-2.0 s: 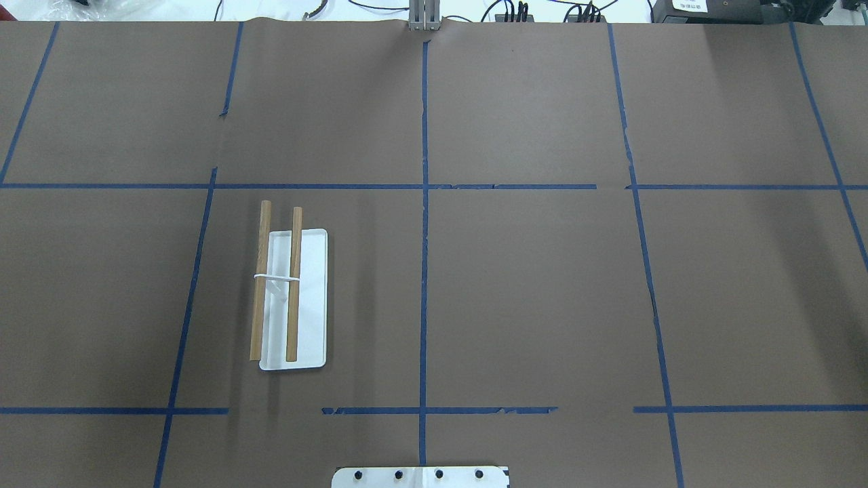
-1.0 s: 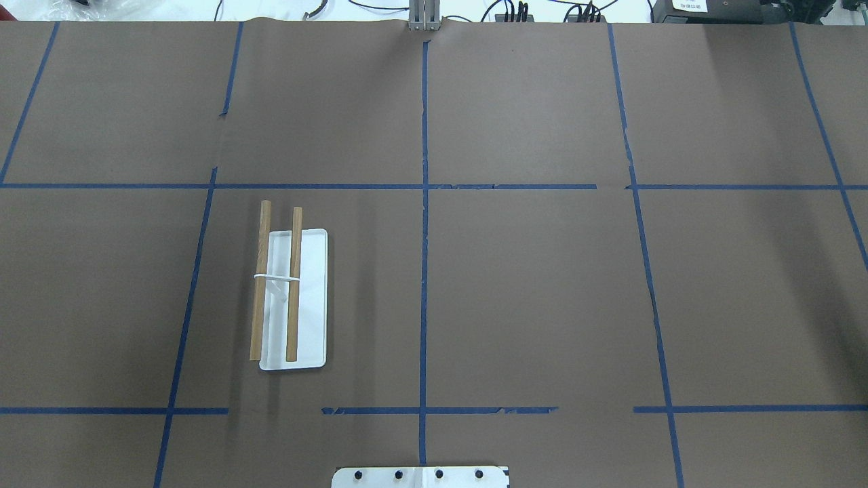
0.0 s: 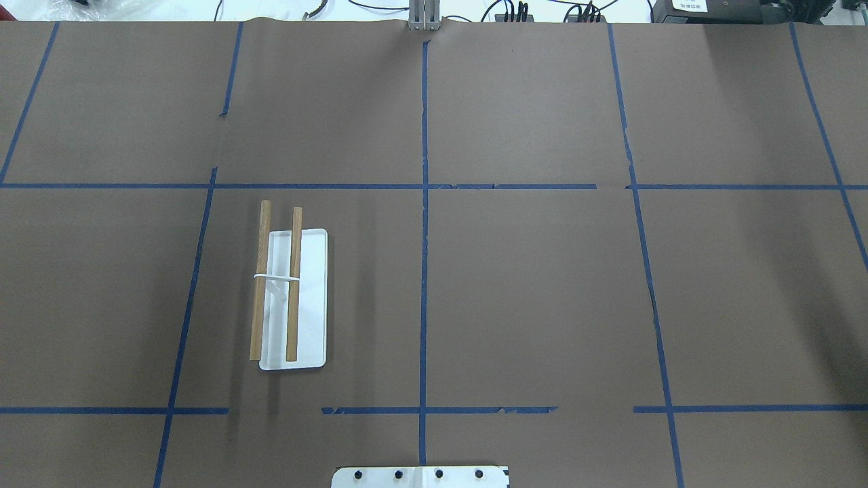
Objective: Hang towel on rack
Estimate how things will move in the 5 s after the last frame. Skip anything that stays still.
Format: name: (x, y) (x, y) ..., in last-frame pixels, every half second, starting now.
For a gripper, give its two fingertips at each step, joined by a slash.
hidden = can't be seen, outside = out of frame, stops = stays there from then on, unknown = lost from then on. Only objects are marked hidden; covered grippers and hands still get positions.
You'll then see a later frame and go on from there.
purple towel: hidden hidden hidden hidden hidden hidden hidden (863, 222) (800, 209) (641, 177) (525, 173)
robot's left gripper: outside outside outside outside outside outside outside outside outside outside/(35, 109) (165, 109)/(205, 99)
robot's right gripper: outside outside outside outside outside outside outside outside (825, 173)/(826, 172) (654, 153)/(656, 152) (533, 143)/(534, 142)

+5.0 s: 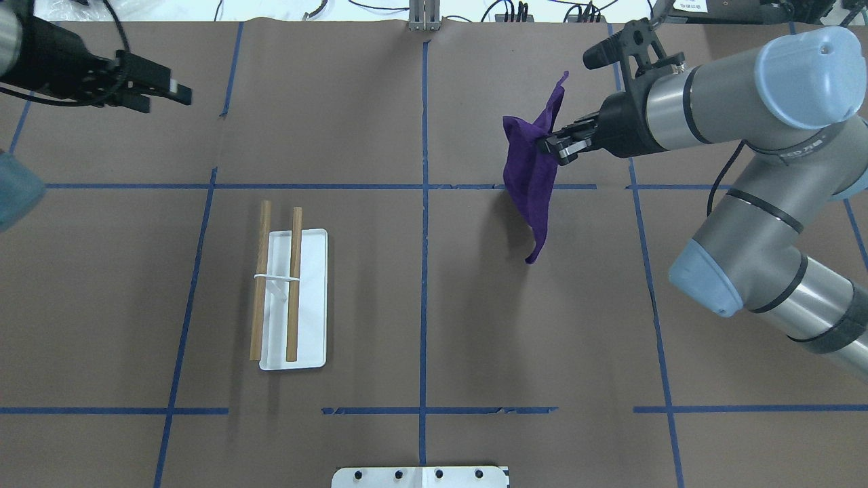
purple towel: (530, 172) (468, 184) (445, 201) (447, 197) (454, 208) (455, 218) (454, 221) (452, 223) (452, 223) (436, 222) (405, 220)
robot's left gripper: (150, 106)/(191, 99) (307, 142)/(338, 121) (375, 163)/(404, 140) (390, 162)/(417, 140) (392, 159)/(420, 137) (391, 157)/(419, 135) (398, 157)/(425, 134) (407, 169)/(431, 150) (421, 169)/(429, 161) (424, 165)/(425, 165) (414, 169)/(415, 169)
robot's right gripper: (539, 144)/(540, 143) (468, 144)/(470, 143) (447, 157)/(449, 156) (446, 161)/(448, 159) (457, 172)/(459, 170) (464, 184)/(465, 182) (455, 190)/(457, 189) (454, 190)/(455, 188) (454, 190)/(455, 188) (453, 196)/(455, 194) (479, 229)/(511, 195)

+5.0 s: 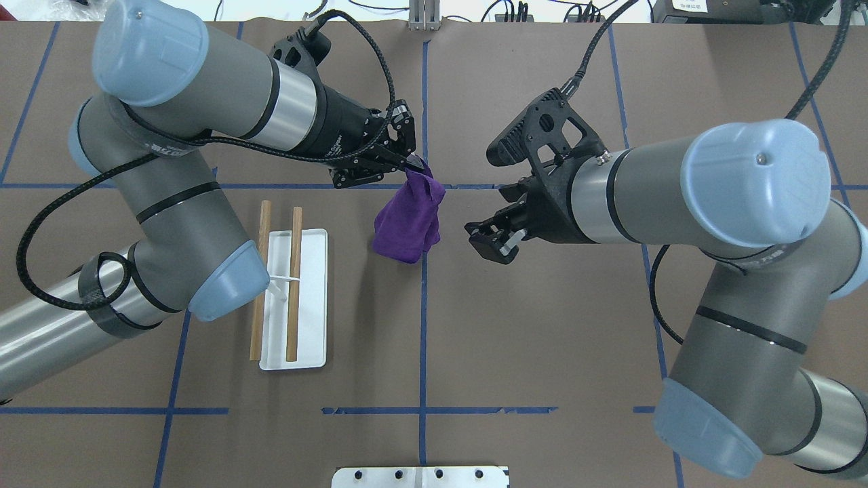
purple towel: (408, 218) (368, 240) (325, 259) (274, 271) (261, 277) (273, 277) (285, 277) stops
robot's left gripper: (417, 169)/(418, 168) (359, 193)/(360, 192) (254, 239)/(254, 239) (163, 275)/(164, 275) (141, 277)/(151, 280) (57, 238)/(98, 258) outside outside outside outside outside
robot's right gripper: (473, 228)/(504, 195) (574, 193)/(623, 161) (704, 156)/(745, 122) (807, 152)/(850, 119) (866, 167)/outside outside outside outside stops

